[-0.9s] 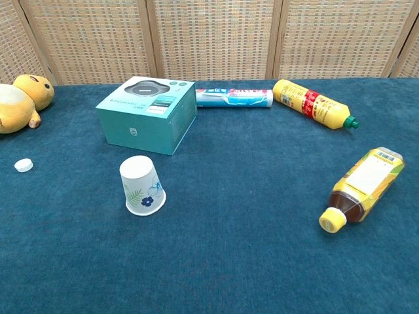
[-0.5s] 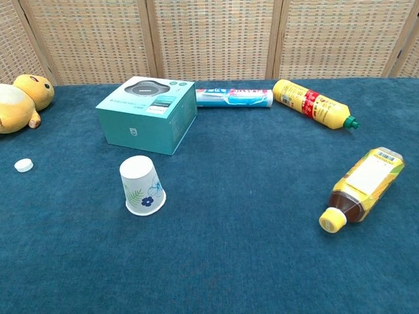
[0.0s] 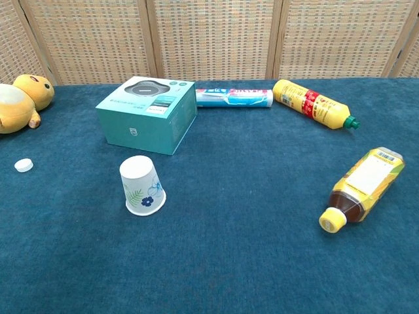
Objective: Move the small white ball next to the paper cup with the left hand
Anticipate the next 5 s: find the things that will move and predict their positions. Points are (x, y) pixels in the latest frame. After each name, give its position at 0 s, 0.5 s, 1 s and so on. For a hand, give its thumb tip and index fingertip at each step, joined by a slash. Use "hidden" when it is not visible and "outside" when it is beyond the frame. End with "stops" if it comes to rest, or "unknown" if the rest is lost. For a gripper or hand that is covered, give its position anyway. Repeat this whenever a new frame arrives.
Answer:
small white bottle cap: (24, 166) (24, 166) (24, 166) (24, 166) (25, 161) (26, 140) (71, 101) (153, 116) (196, 176) (188, 190) (178, 193)
left robot hand: outside outside (14, 169)/(29, 152) (16, 171)/(27, 157) (19, 167)/(28, 155) (20, 147)/(28, 133) (64, 110)/(75, 92) (144, 122)/(158, 109) (189, 181)/(200, 168) (181, 195)/(191, 183) (170, 197)/(181, 186)

